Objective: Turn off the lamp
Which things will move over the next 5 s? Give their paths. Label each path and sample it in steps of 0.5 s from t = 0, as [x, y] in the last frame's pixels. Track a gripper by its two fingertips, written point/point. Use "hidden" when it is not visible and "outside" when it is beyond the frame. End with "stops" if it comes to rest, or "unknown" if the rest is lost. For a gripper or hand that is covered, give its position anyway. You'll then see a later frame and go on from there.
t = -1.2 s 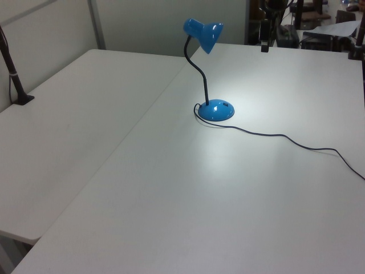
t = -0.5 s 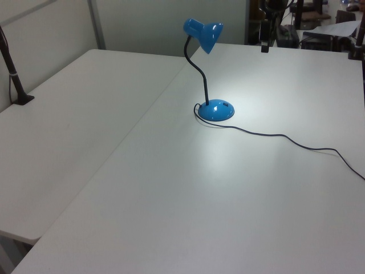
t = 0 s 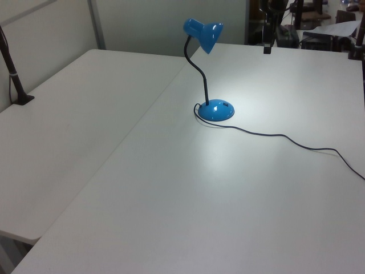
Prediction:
gripper: [270, 44]/[267, 54] [269, 52]/[269, 52] [270, 56]/[270, 56] [267, 74]/[267, 75] [257, 88]/[257, 88] [245, 94]/[245, 94] [233, 101]/[233, 101] [229, 103]/[229, 103] [229, 105]/[229, 105] [242, 105]/[242, 105] [261, 75]/[261, 76]

